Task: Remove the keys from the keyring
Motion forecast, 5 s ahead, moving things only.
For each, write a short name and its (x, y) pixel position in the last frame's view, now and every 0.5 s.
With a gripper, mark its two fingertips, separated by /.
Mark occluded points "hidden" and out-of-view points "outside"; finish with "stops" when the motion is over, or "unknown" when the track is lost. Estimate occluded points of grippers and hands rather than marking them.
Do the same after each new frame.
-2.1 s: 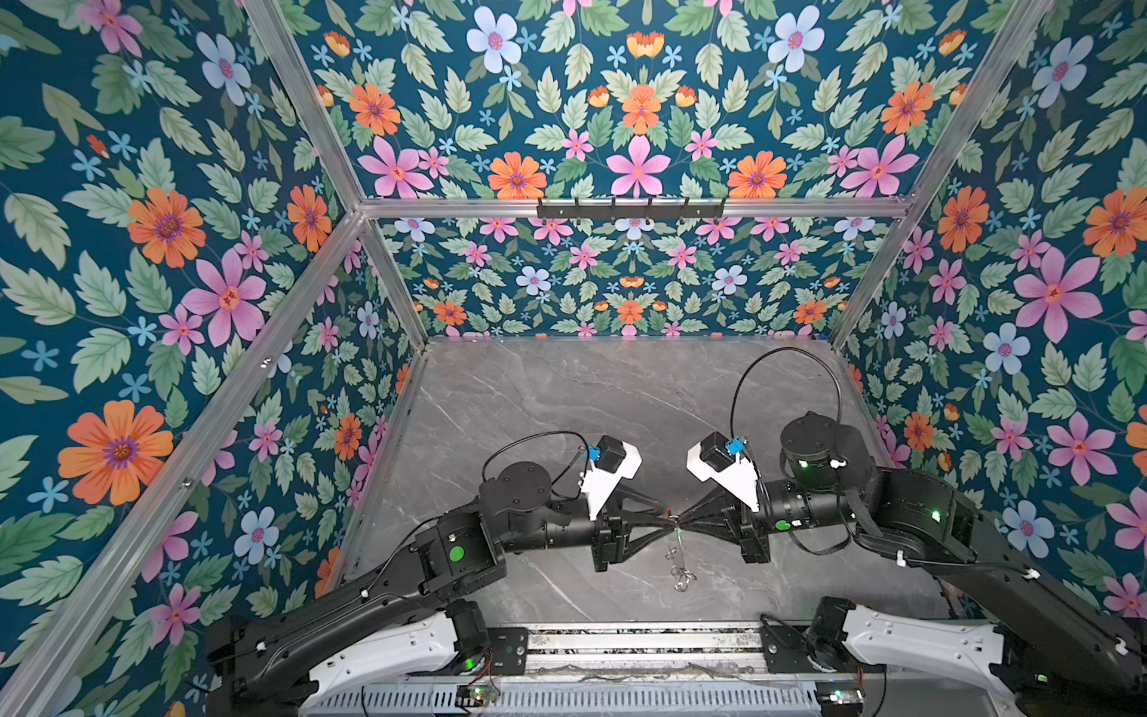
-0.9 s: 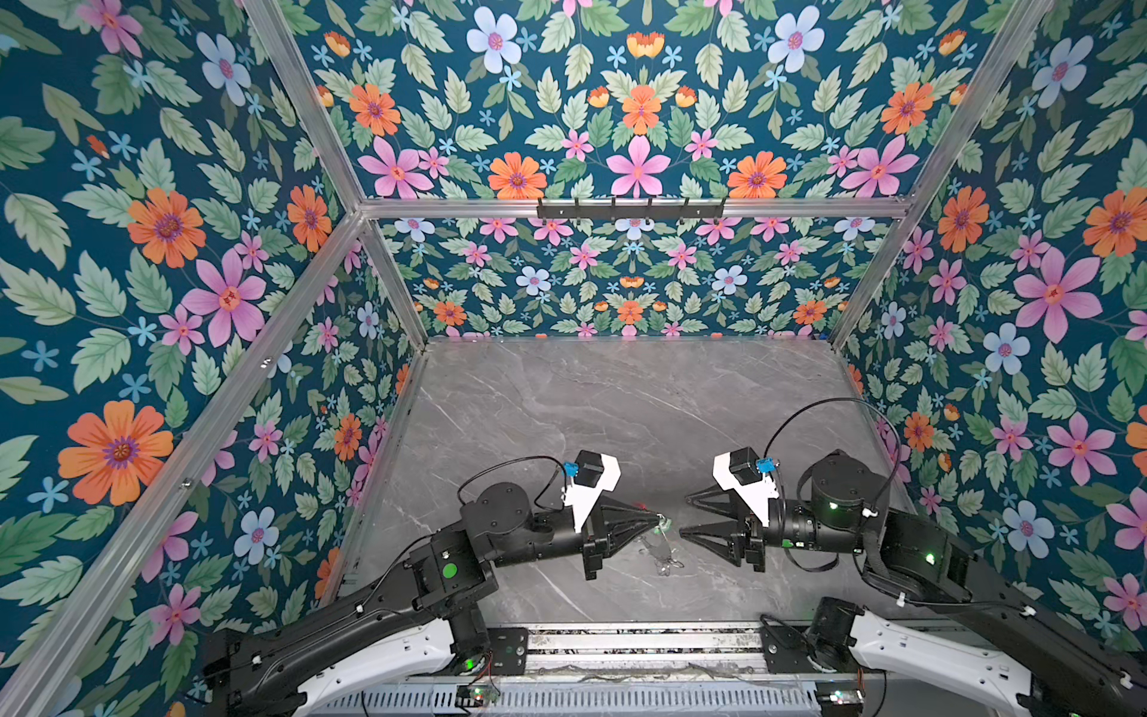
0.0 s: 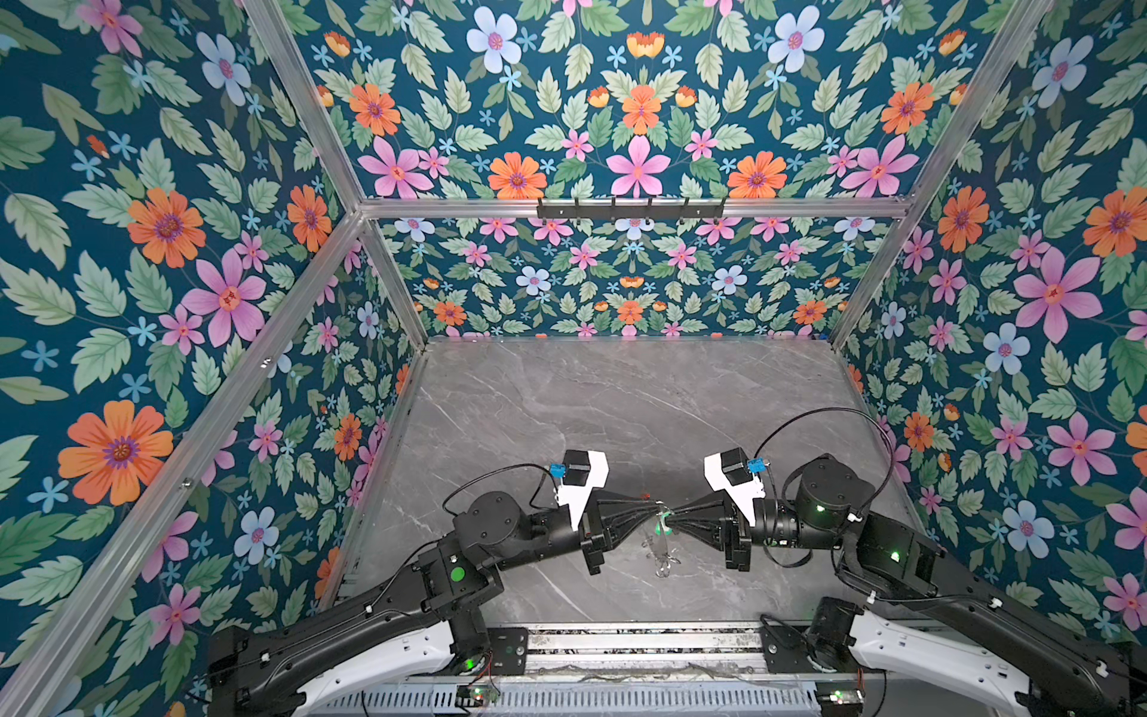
large metal keyring with red grip: (658, 536) (647, 538) (647, 526) (650, 524) (654, 526) (658, 527) (676, 546) (679, 554) stops
key with green tag: (663, 523) (647, 532) (656, 520) (662, 519) (667, 520) (672, 522) (683, 537) (683, 544) stops
robot's left gripper: (658, 504)/(658, 505) (658, 505)/(658, 505) (654, 505)/(654, 505) (653, 504)/(653, 505) (652, 502)/(652, 503) (639, 491)/(647, 514) (663, 512)/(670, 531) (676, 527)/(679, 535) stops
robot's right gripper: (666, 520)/(666, 519) (651, 529)/(652, 527) (686, 532)/(687, 503) (658, 517)/(659, 503) (656, 508)/(656, 507) (669, 508)/(669, 508) (680, 527)/(680, 526) (681, 536)/(681, 535) (682, 535)/(682, 535) (681, 537)/(681, 536) (681, 541)/(682, 523)

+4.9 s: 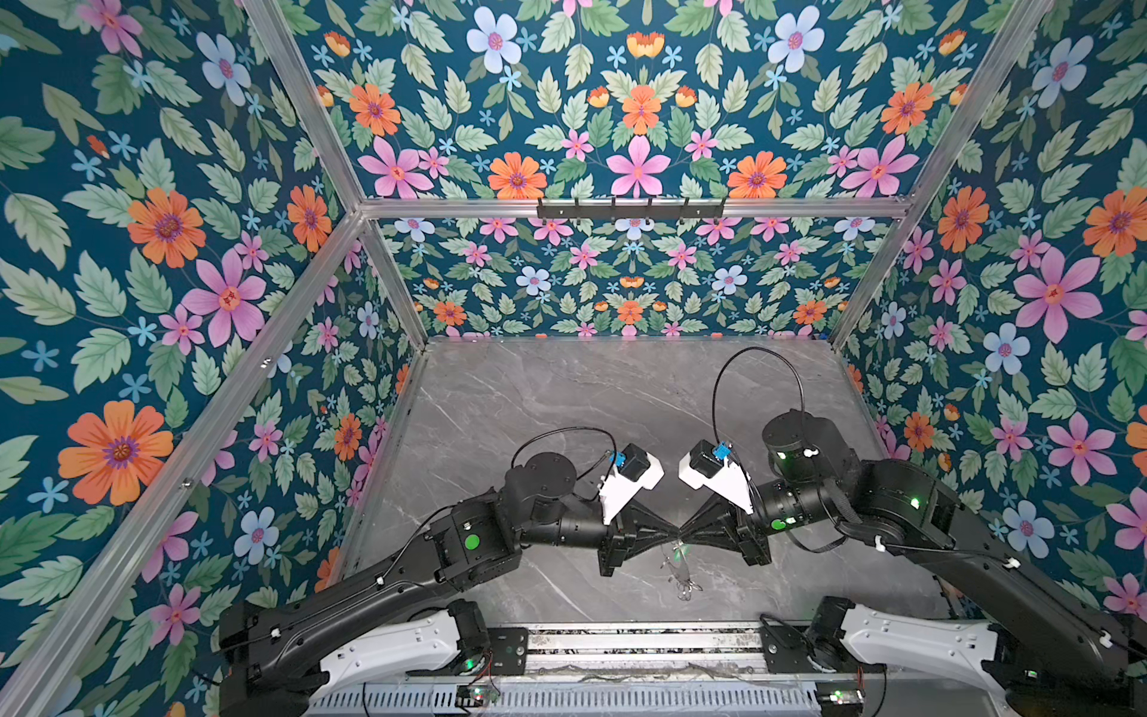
large metal keyring with red grip: (679, 557) (675, 550) (671, 543) (666, 541) (663, 542) (650, 535) (650, 530) (615, 504) (618, 509) (629, 529) (632, 527)
key with green tag: (679, 549) (675, 541) (671, 534) (673, 532) (670, 531) (659, 531) (666, 527) (686, 518) (661, 529) stops
robot's left gripper: (679, 535)/(679, 535) (673, 519)/(673, 520) (673, 517)/(673, 518) (676, 516)/(676, 517) (677, 515)/(677, 516) (672, 502)/(672, 502) (655, 495)/(655, 495) (623, 497)/(624, 497) stops
robot's right gripper: (681, 538)/(681, 534) (692, 538)/(696, 511) (676, 545)/(679, 518) (672, 544)/(673, 527) (670, 536)/(670, 534) (655, 528)/(655, 527) (656, 524)/(656, 523) (687, 514)/(687, 514) (659, 525)/(660, 525) (654, 520)/(670, 516) (675, 487)/(695, 478)

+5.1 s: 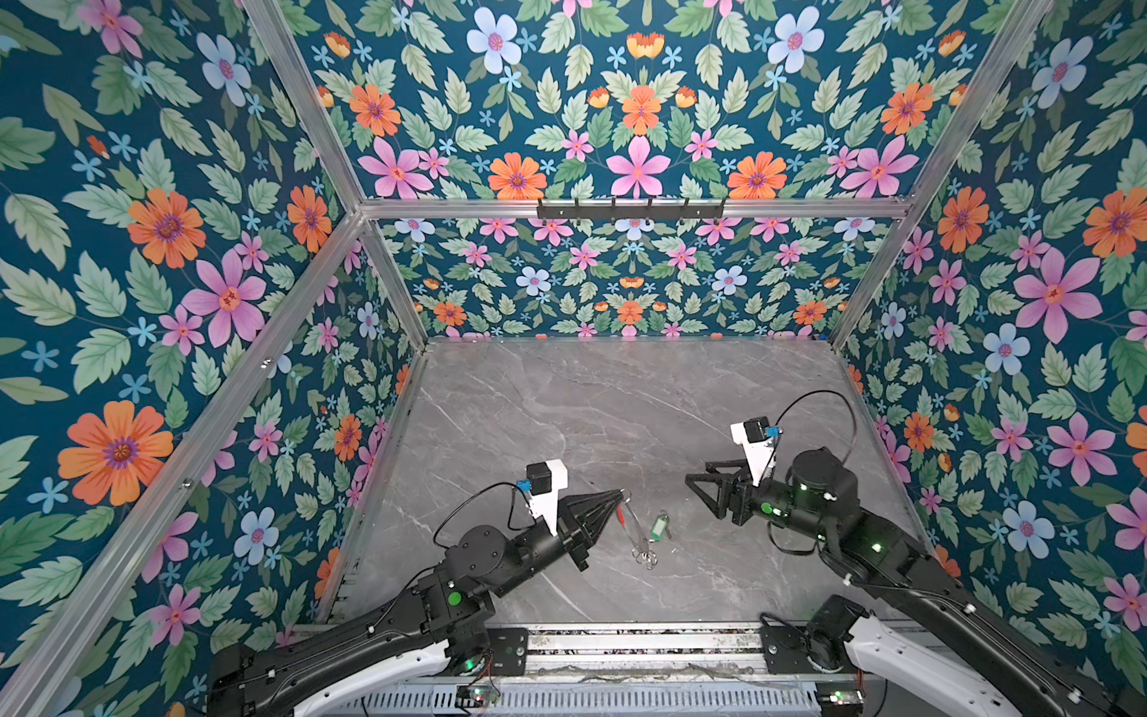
large metal keyring with red grip: (633, 527) (623, 504) (631, 512) (631, 512) (634, 503) (625, 500) stops
robot's left gripper: (622, 493)/(622, 494) (625, 488)/(625, 488) (627, 488)/(627, 488) (620, 483)/(633, 495) (595, 471)/(625, 501) (591, 474)/(620, 504) (588, 476)/(617, 506) (576, 466)/(610, 490) (507, 432)/(556, 426) (431, 441)/(476, 424) (443, 448)/(486, 437)
robot's right gripper: (686, 479)/(705, 468) (640, 532)/(660, 493) (634, 520)/(644, 503) (642, 503)/(642, 502) (651, 485)/(651, 484) (633, 482)/(634, 482) (631, 480)/(645, 479) (656, 452)/(680, 447) (699, 467)/(733, 458) (715, 457)/(758, 456) (726, 457)/(772, 452)

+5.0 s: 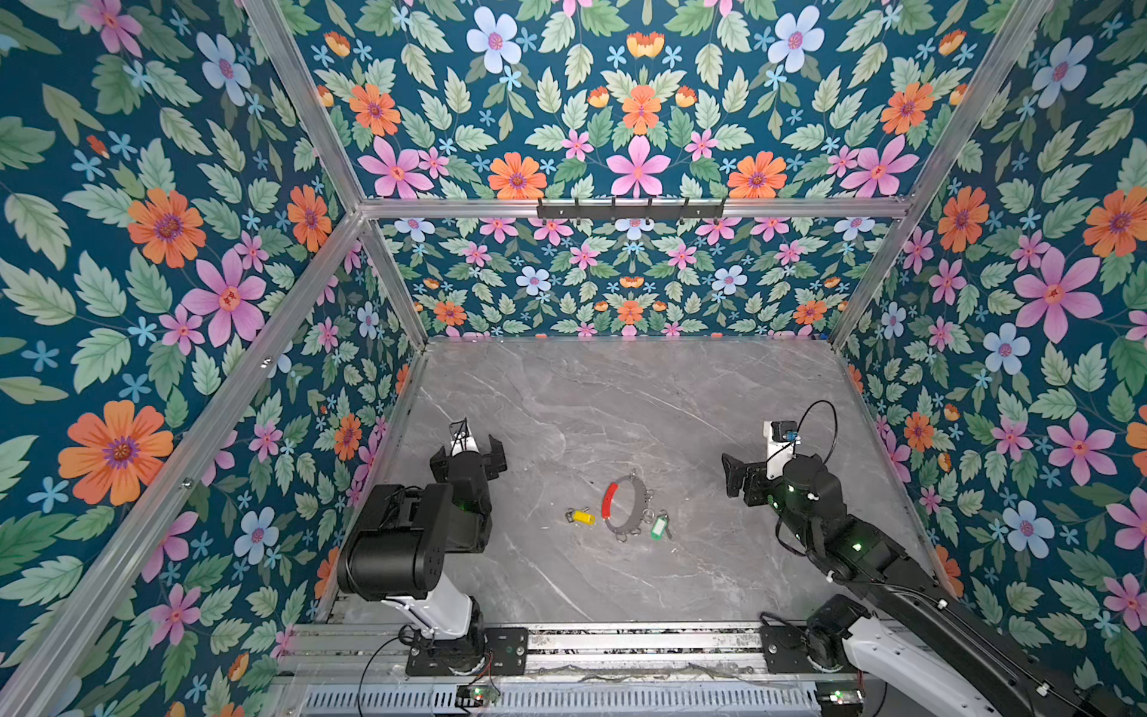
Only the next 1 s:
robot's right gripper: (724, 458)/(770, 453) (777, 443)/(824, 450) (770, 445)/(812, 453)

